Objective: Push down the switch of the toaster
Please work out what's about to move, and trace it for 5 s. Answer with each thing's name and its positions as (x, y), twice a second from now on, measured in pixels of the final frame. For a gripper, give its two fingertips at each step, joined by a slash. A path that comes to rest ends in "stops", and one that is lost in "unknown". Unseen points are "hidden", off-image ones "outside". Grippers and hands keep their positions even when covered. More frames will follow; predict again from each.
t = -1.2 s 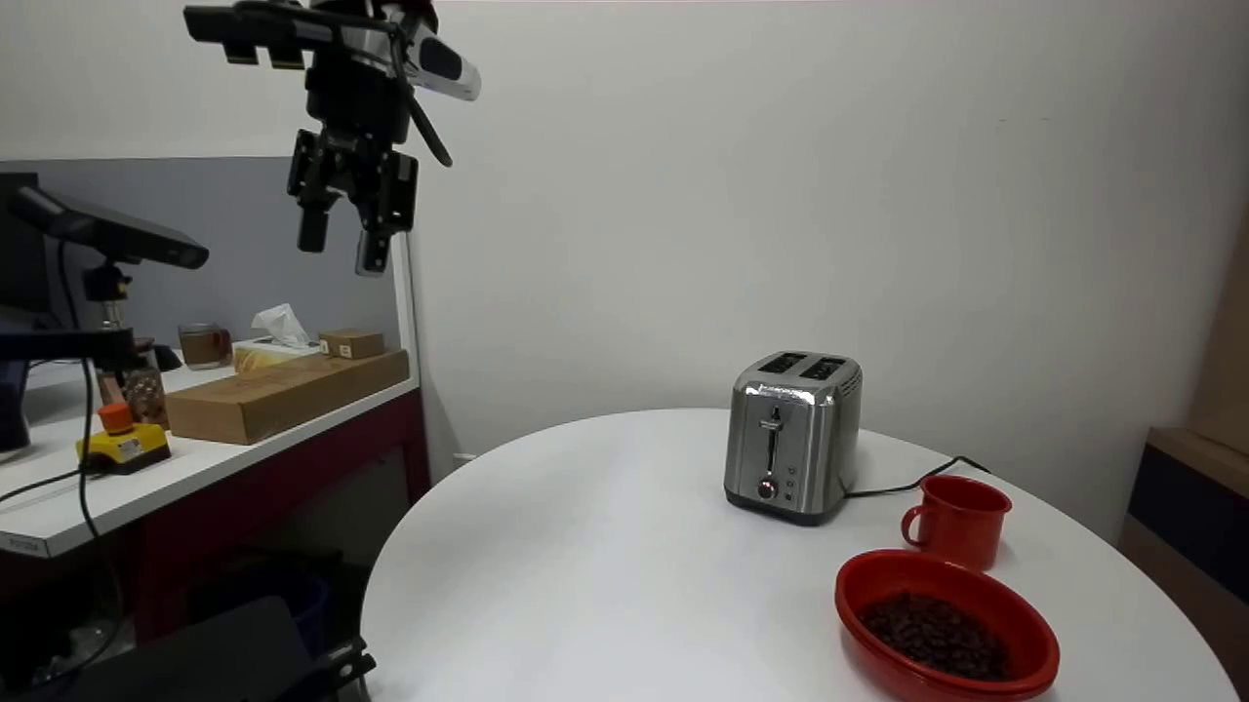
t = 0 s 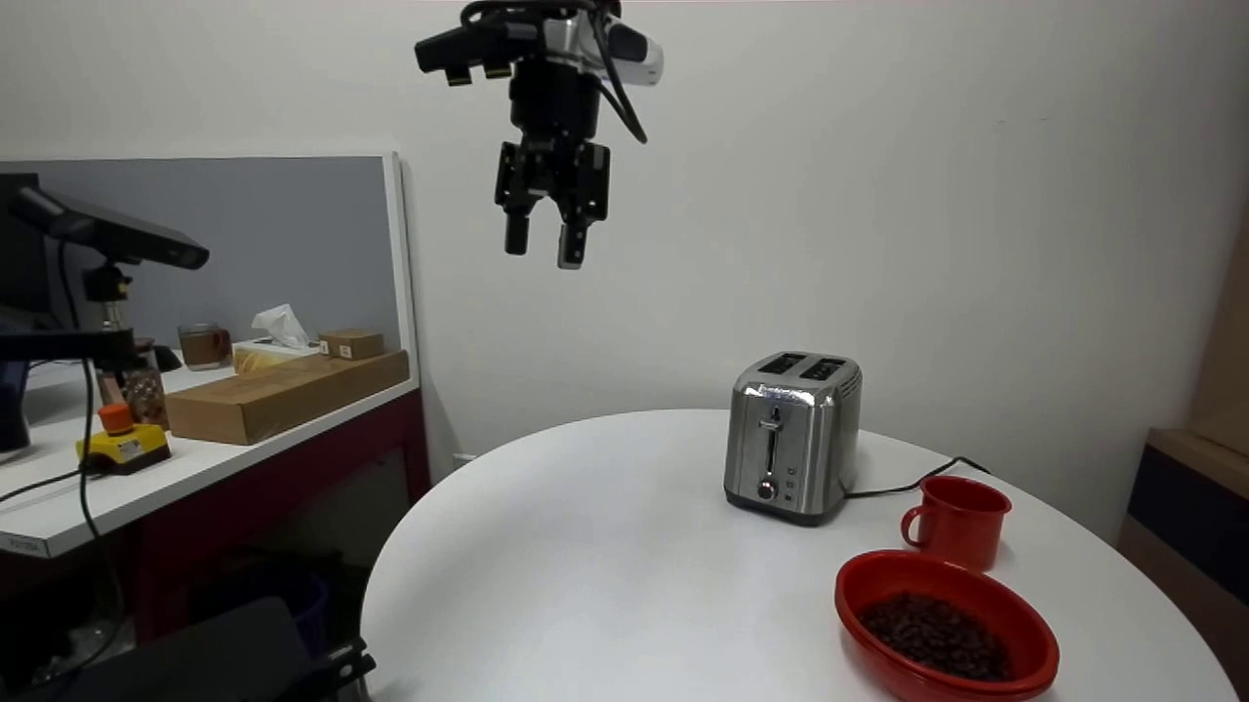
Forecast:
silver toaster lever: (771, 423) (771, 423) (771, 423) (771, 423) (771, 423) (771, 423) (771, 423) (771, 425) (769, 438) (767, 465) (765, 471)
gripper: (570, 269)/(521, 256) (663, 289)/(606, 285) (754, 316)/(690, 321) (775, 360)/(730, 357) (789, 372)/(777, 372) (781, 384)/(780, 384) (786, 399)/(785, 399) (778, 410)/(777, 410) (760, 434)/(759, 434) (758, 461)/(757, 461) (756, 465)/(755, 465)

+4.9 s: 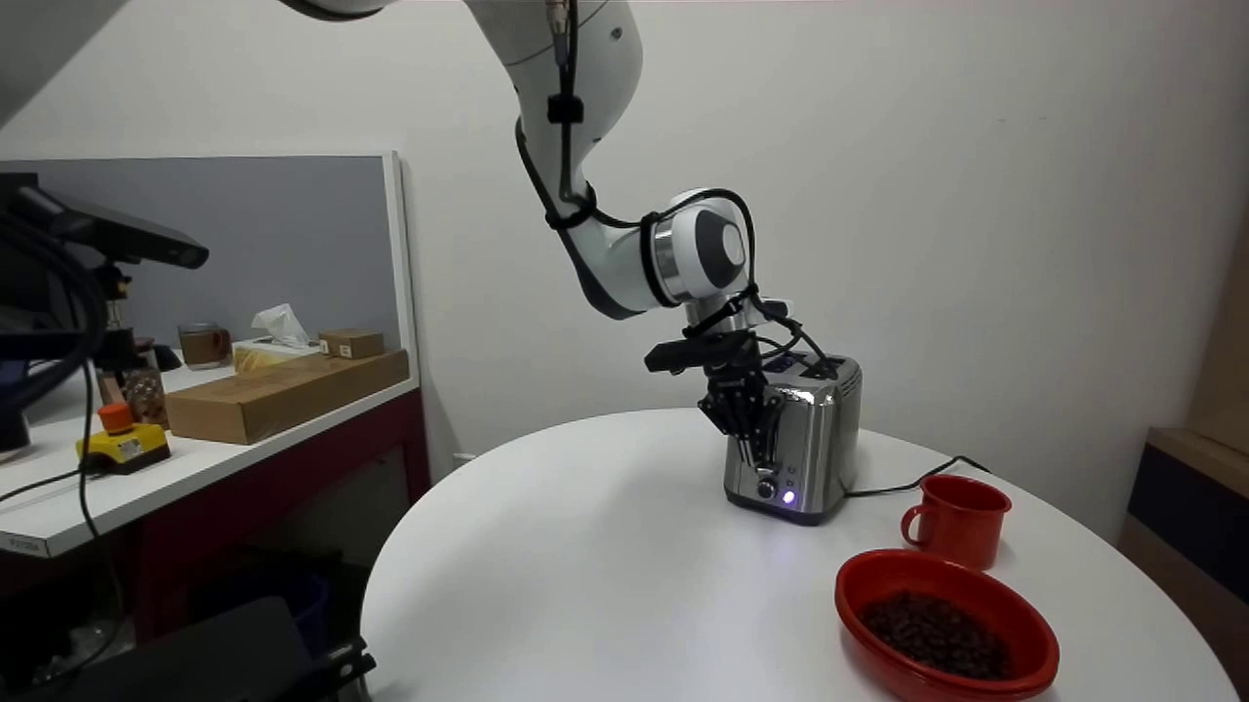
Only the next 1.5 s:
gripper: (756, 465)/(755, 465) (742, 458)/(722, 453) (740, 390)/(684, 381) (681, 353)/(609, 345)

